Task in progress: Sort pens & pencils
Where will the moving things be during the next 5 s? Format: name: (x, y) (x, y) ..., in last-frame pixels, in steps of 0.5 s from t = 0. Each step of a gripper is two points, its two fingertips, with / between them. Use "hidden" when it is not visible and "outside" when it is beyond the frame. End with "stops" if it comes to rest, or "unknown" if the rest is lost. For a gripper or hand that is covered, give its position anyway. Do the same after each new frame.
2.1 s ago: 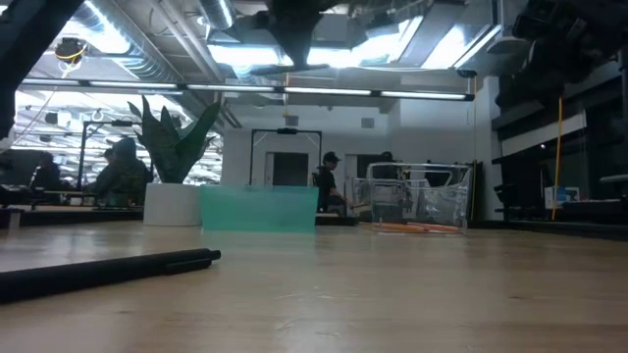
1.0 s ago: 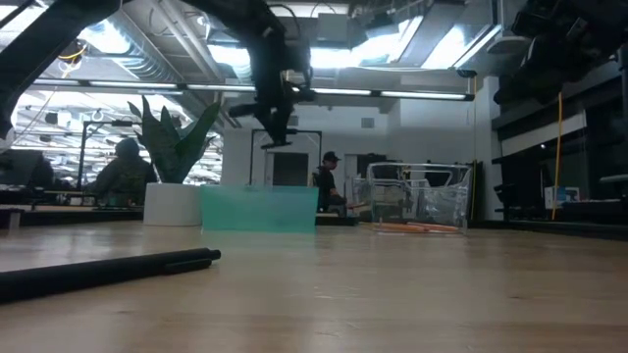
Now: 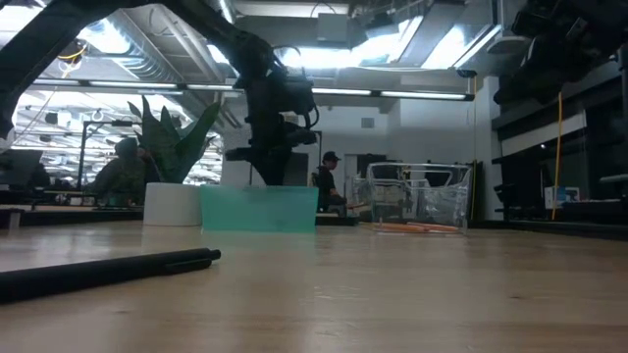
black pen: (96, 274) (96, 274) (96, 274) (96, 274) (96, 274) (96, 274) (96, 274) (96, 274) (96, 274) (90, 275) (59, 251)
robot's left gripper: (276, 192)/(276, 192) (279, 196)/(283, 196) (282, 182)/(292, 181) (303, 135)/(311, 131) (282, 120)/(286, 116) (237, 95)/(241, 91) (178, 141)/(181, 133) (152, 216)/(158, 208) (162, 228)/(167, 223) (140, 263)/(148, 261) (199, 259)/(207, 258)

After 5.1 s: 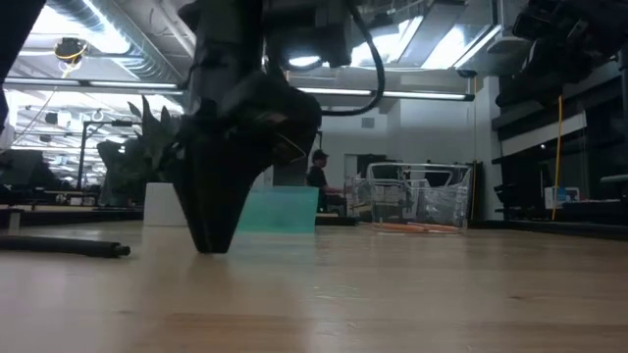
black pen: (51, 245) (51, 245) (51, 245) (51, 245) (51, 245) (51, 245) (51, 245) (63, 245) (81, 243) (97, 231) (157, 169)
robot's left gripper: (204, 256)/(212, 256) (129, 153)/(126, 154) (51, 173)/(36, 174) (71, 166)/(59, 163) (89, 162)/(75, 157) (68, 220)/(33, 219) (69, 258)/(34, 263) (86, 257)/(82, 258) (105, 255)/(105, 255) (103, 256)/(103, 256) (132, 191)/(132, 191)

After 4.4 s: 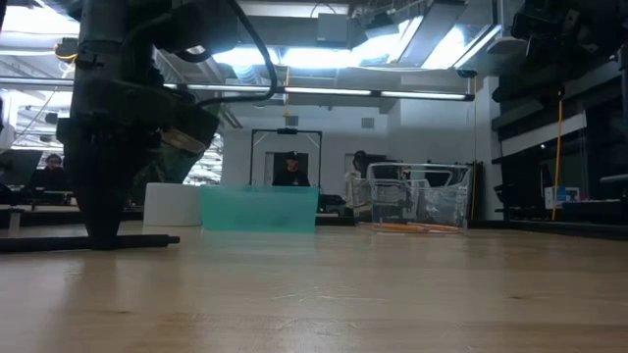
black pen: (85, 243) (145, 182) (205, 120) (256, 90) (271, 130) (269, 183) hidden hidden hidden hidden hidden
robot's left gripper: (106, 256)/(106, 256) (122, 209)/(122, 209) (201, 115)/(201, 115) (273, 84)/(274, 84) (279, 128)/(279, 128) (277, 179)/(277, 179) (277, 183)/(278, 183) (281, 195)/(281, 195) (280, 216)/(280, 216) stops

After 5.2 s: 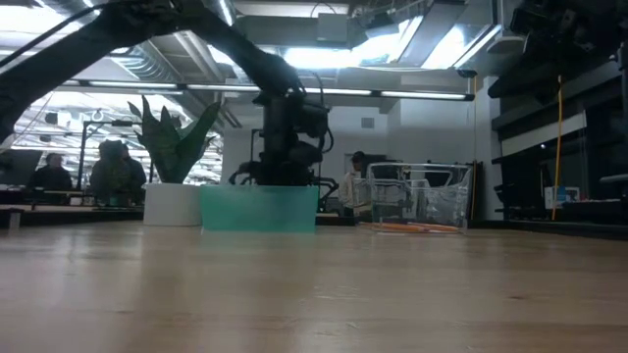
robot's left gripper: (275, 208)/(281, 208) (277, 137)/(282, 134) (269, 77)/(274, 73) (268, 59)/(272, 54) outside outside (164, 22)/(167, 15) (168, 61)/(170, 53) (174, 86)/(174, 79) (177, 96)/(177, 90) (177, 97)/(177, 91)
robot's right gripper: (489, 104)/(488, 105) (489, 104)/(488, 105) (491, 102)/(491, 104) outside outside outside outside (505, 25)/(503, 27) (501, 63)/(500, 65) (492, 93)/(491, 95) (488, 103)/(487, 105)

